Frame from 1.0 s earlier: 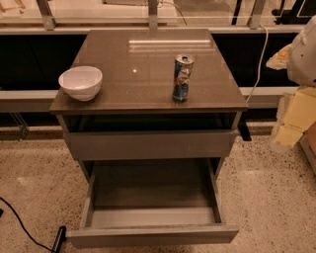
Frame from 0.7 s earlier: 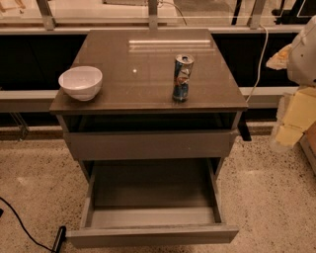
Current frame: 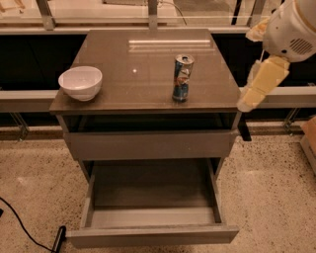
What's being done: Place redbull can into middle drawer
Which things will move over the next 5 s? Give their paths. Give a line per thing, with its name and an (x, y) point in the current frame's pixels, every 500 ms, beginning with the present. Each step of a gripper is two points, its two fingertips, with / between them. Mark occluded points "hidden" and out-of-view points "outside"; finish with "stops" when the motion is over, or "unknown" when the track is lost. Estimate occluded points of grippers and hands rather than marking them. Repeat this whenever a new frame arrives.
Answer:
blue and silver Red Bull can: (183, 78) (183, 78) (183, 78) (183, 78) (183, 78) (195, 76) (207, 74) (219, 75) (227, 81) (210, 110) (192, 138)
robot gripper with yellow fingers: (242, 108)/(247, 36) (222, 97)/(237, 38) (202, 86)/(227, 40) (188, 84)/(210, 47) (175, 81)/(194, 54) (185, 75)/(199, 51) (195, 68)/(204, 48) (204, 67)/(210, 49) (213, 74)/(216, 57) (199, 104)/(203, 87) (186, 133)/(190, 117)

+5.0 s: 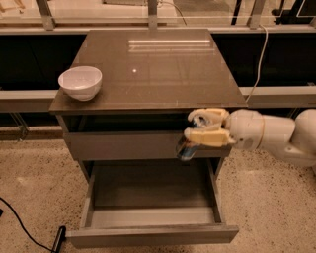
blue and silver Red Bull can: (192, 138) (178, 170) (174, 181) (173, 184) (176, 183) (178, 184) (175, 190) (174, 195) stops
robot gripper with yellow fingers: (186, 133)/(190, 117) (171, 168)/(175, 151) (166, 179)/(170, 163) (165, 182)/(169, 167) (167, 184)/(171, 168) (169, 187)/(171, 172) (168, 193)/(169, 178) (167, 199)/(168, 184) (168, 203)/(170, 188) (168, 201)/(169, 186) (168, 207)/(172, 179)

